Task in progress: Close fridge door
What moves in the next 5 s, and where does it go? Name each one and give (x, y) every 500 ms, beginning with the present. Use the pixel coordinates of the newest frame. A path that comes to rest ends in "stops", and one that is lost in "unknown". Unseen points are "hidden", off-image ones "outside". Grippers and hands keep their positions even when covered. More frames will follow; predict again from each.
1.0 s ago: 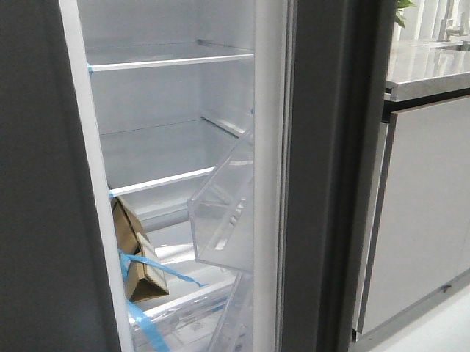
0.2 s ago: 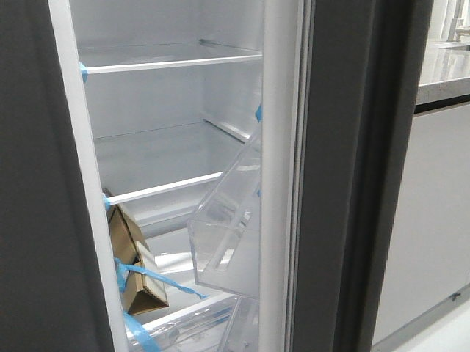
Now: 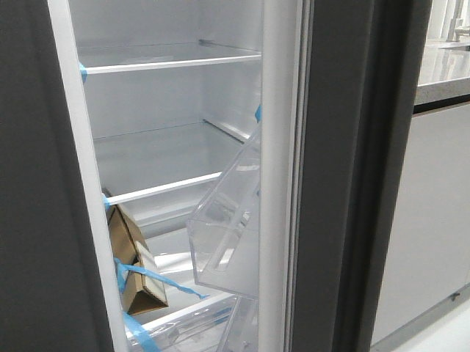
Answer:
dark gray fridge door: (320, 175) (320, 175) (320, 175) (320, 175) (318, 175) (299, 174) (253, 171) (228, 170) (203, 170) stops

